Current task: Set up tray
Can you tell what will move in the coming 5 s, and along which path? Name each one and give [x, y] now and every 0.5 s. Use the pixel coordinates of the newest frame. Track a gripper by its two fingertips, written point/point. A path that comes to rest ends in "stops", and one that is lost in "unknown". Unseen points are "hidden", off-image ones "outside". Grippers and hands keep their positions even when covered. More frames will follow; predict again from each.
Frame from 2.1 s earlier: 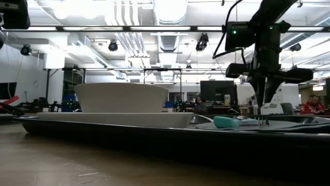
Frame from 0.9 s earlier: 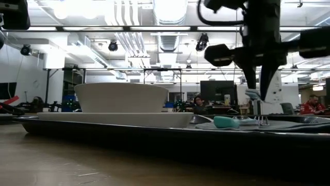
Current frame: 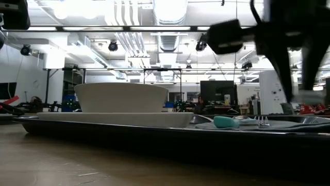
small white and blue packet: [308, 97] [301, 118] [304, 125] [305, 128] [303, 128] [300, 128] stops
robot's right gripper: [295, 101]/[298, 101] [292, 120]/[295, 120] [293, 130]/[296, 130] [294, 130]/[297, 131] [286, 130]/[304, 131] [285, 107]/[308, 107] outside/[264, 5] outside outside outside/[236, 4] [250, 23]/[244, 27]

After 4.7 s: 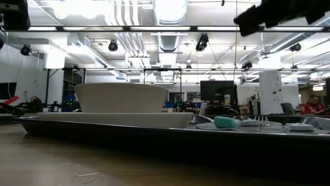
robot's right gripper: [240, 16]/[235, 20] [258, 23]/[252, 26] [270, 24]/[264, 28] [262, 47]/[258, 49] [261, 44]/[257, 46] [264, 38]/[259, 39] stops

